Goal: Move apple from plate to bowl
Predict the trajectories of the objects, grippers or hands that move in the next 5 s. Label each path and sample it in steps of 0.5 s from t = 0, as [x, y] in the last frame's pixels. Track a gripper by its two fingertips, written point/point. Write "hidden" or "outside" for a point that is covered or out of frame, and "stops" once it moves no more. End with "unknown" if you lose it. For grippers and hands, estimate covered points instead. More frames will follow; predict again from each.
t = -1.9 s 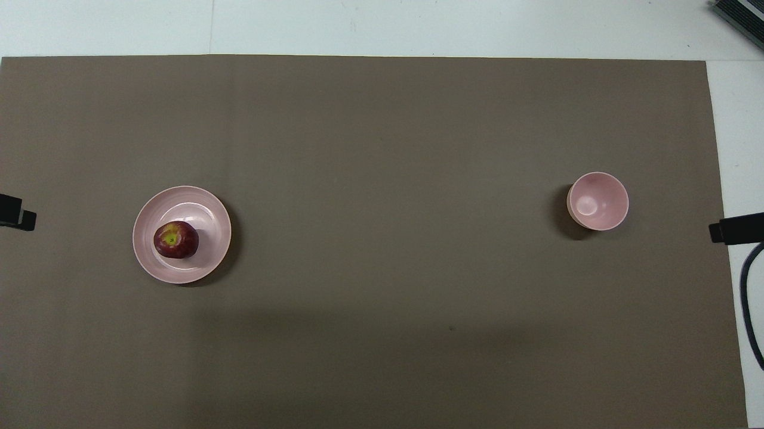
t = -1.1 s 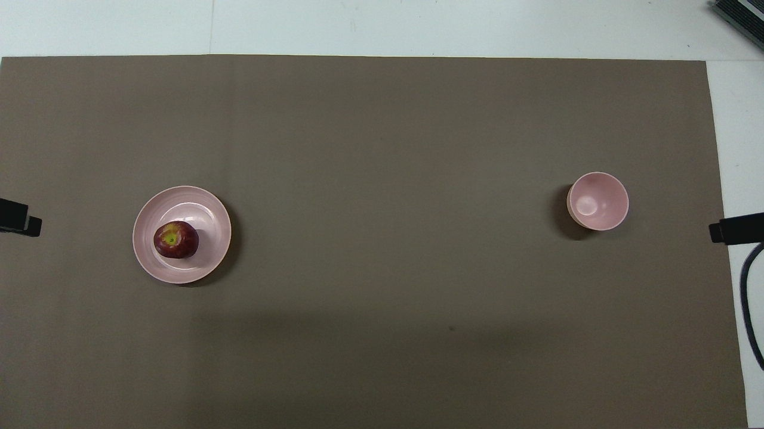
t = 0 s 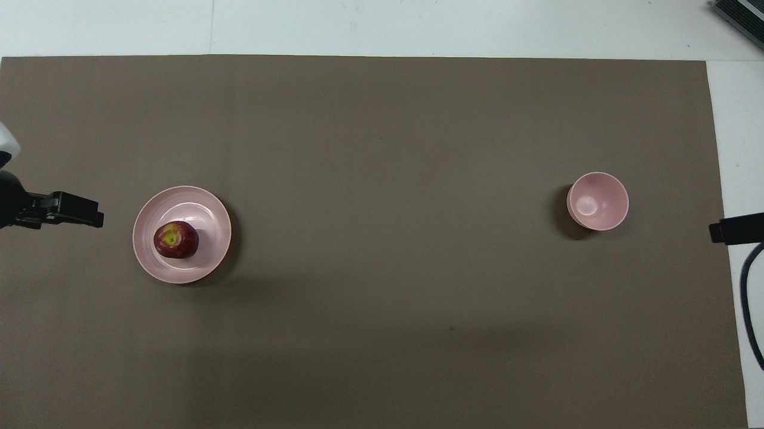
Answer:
red apple: [175, 240] [175, 240] [175, 240] [175, 240] [175, 240] [176, 240] [173, 235] [163, 225] [115, 197] [117, 186] [152, 175]
robot's left gripper: [98, 220]/[38, 222] [137, 225]/[83, 225] [167, 227]/[118, 228] [192, 235]/[147, 235] [198, 242]/[154, 243] [198, 242]/[155, 244] [197, 242]/[163, 245] [188, 230]/[152, 235] [143, 199]/[103, 208] [136, 183]/[95, 197] [176, 161]/[150, 193]
robot's right gripper: outside/[715, 233] outside/[715, 233] outside/[715, 234] outside/[713, 235] outside/[705, 236] outside/[705, 236] outside/[704, 236] outside/[703, 237] [724, 234]/[665, 241] [633, 230]/[595, 228] [542, 236]/[516, 226]

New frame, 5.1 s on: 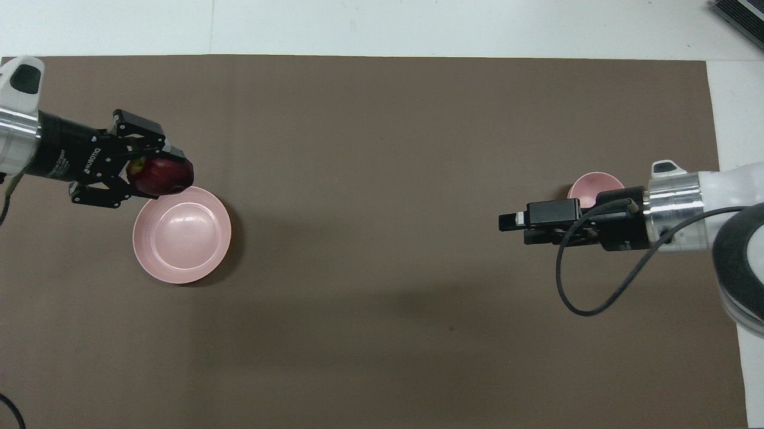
red apple: [161, 173] [178, 162] [220, 170] [277, 198] [314, 229] [354, 231] [376, 237] [386, 241] [402, 241] [442, 241] [516, 243]
robot's left gripper: [181, 157]/[157, 191] [193, 141]/[178, 184] [233, 146]/[221, 197] [292, 172]/[278, 225] [327, 202]/[315, 258] [371, 204]/[363, 258] [384, 208]/[376, 262] [399, 212]/[392, 266] [396, 209]/[388, 271] [368, 212]/[351, 277] [302, 185]/[287, 244]
robot's right gripper: [522, 237]/[499, 224] [449, 233]/[433, 209] [412, 250]/[395, 219] [397, 245]/[385, 209] [396, 240]/[385, 204] [388, 237]/[373, 206] [386, 241]/[370, 214] [381, 244]/[367, 221] [383, 246]/[367, 223] [426, 242]/[405, 225] [525, 244]/[493, 238]

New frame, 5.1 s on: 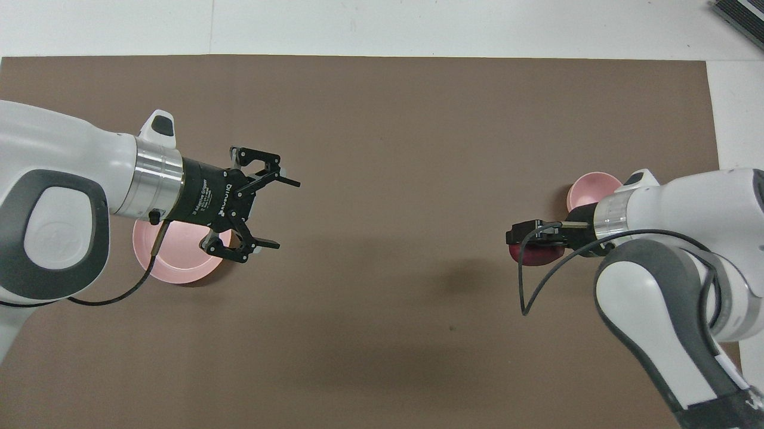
red apple: [535, 244] [593, 219] [603, 203] [600, 200] stops
robot's left gripper: [294, 185]/[276, 241] [238, 188]/[200, 223] [184, 188]/[133, 198] [141, 183]/[83, 192] [82, 199]/[16, 208] [72, 193]/[5, 202] [75, 204]/[8, 208] stops
robot's right gripper: [542, 242]/[509, 238] [605, 216]/[568, 220] [617, 199]/[581, 205] [618, 197]/[583, 201] [613, 201]/[579, 205] [615, 200]/[577, 205] [632, 187]/[588, 193] [673, 191]/[620, 196] [747, 205]/[681, 209] [761, 228]/[693, 232] [752, 224]/[684, 228]

